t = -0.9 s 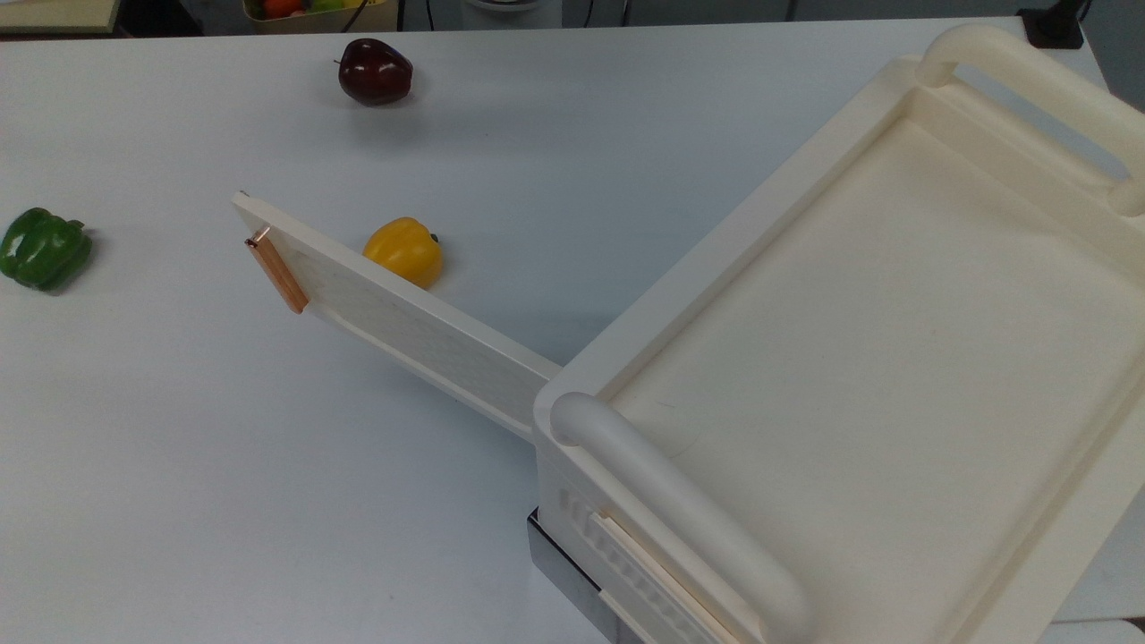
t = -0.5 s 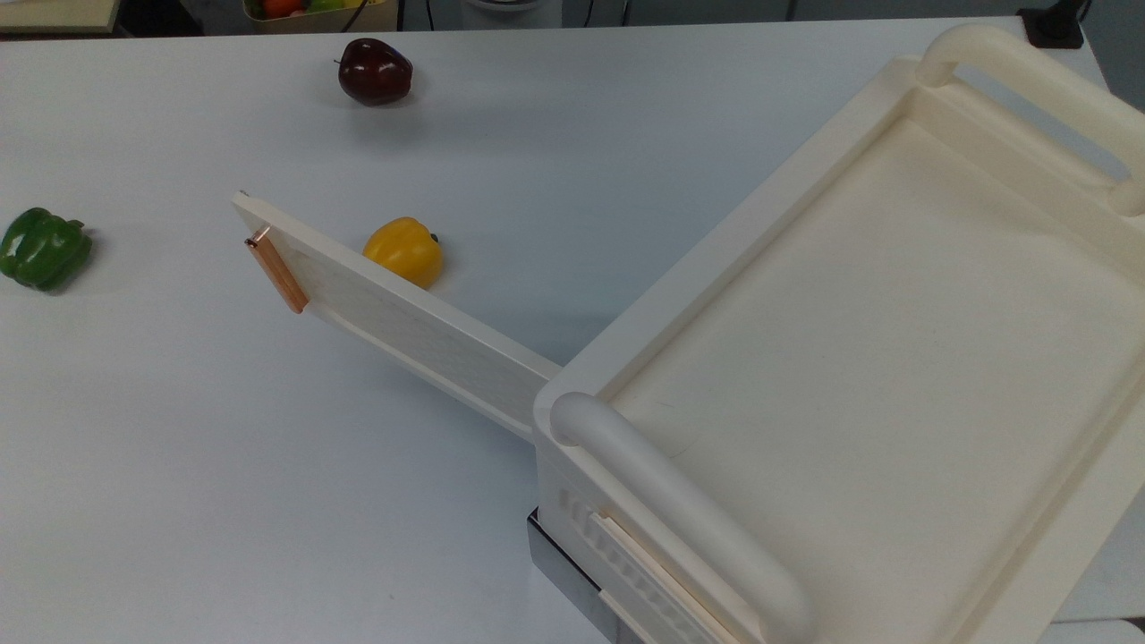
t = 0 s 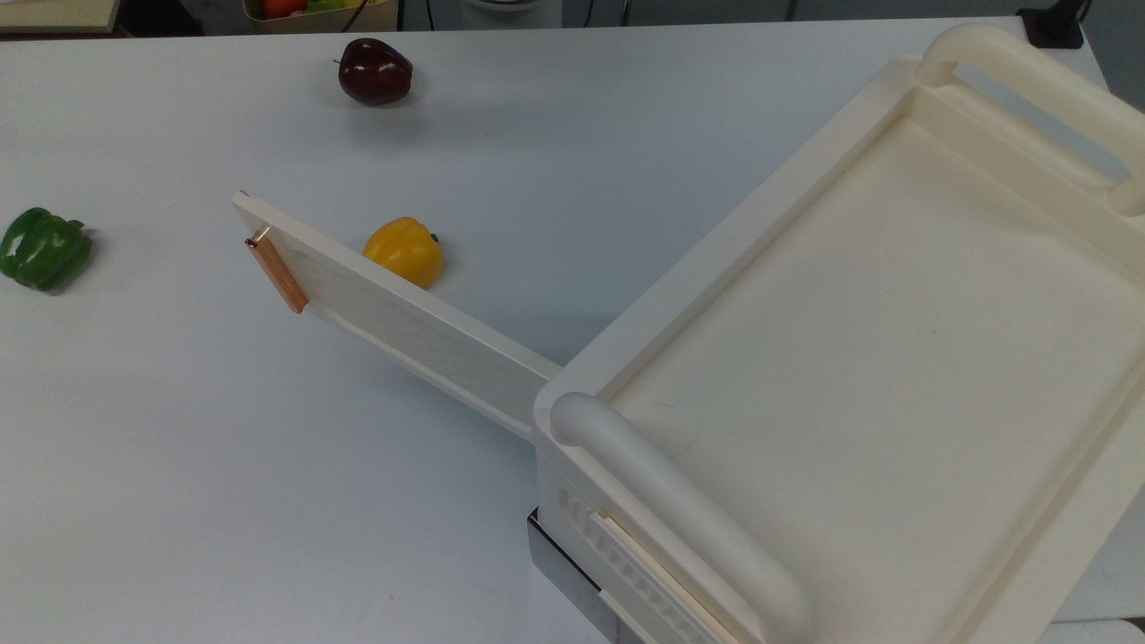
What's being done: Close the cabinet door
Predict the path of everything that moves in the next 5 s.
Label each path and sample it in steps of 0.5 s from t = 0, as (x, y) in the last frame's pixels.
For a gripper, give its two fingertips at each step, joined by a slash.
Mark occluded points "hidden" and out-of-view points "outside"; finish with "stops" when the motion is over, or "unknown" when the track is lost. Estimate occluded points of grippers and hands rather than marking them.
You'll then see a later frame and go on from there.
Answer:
white cabinet door with copper handle: (408, 324) (408, 324) (408, 324) (408, 324) (408, 324) (408, 324) (410, 322) (429, 305) (469, 272) (512, 252) (589, 236)
gripper: outside outside (250, 23)/(251, 23) (109, 124)/(110, 124) (98, 241)/(98, 241) (114, 263)/(114, 263) (191, 302)/(191, 302) (274, 299)/(274, 299) (376, 270)/(376, 271) (465, 246)/(465, 246) (568, 229)/(568, 229)

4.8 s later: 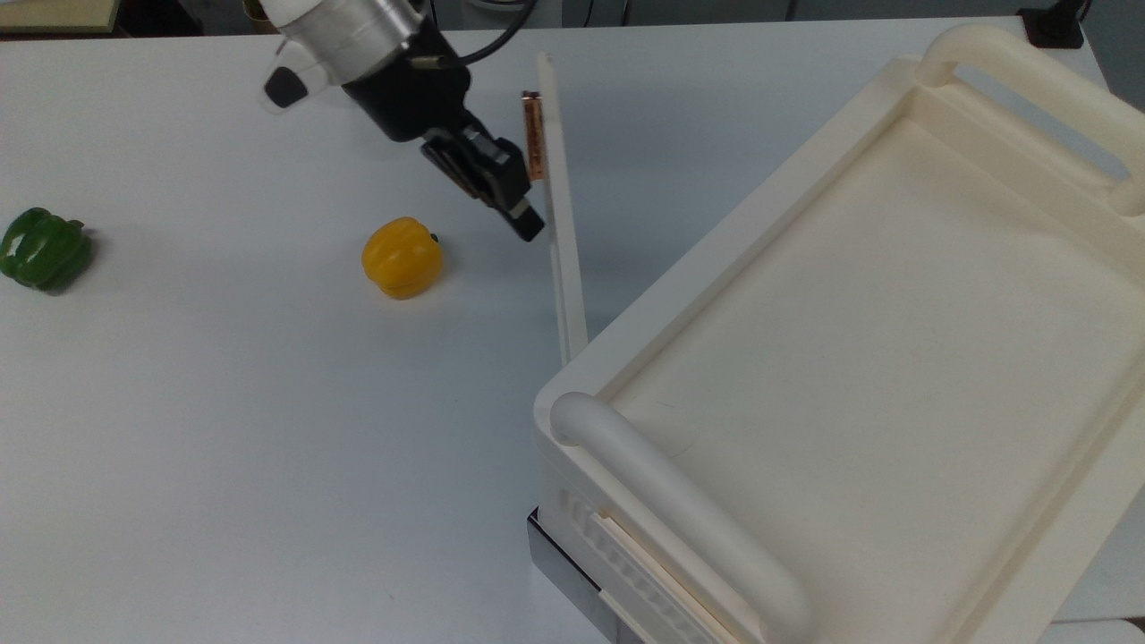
white cabinet door with copper handle: (565, 236) (641, 236) hidden hidden hidden hidden hidden hidden hidden hidden hidden
gripper: (533, 234)/(534, 234) (633, 220)/(635, 220) (731, 222)/(734, 222) (778, 234)/(781, 234) (783, 236)/(786, 236) (687, 217)/(691, 217) (570, 156)/(583, 156) (508, 104)/(523, 104) (378, 64)/(457, 69) (347, 11)/(445, 13) outside

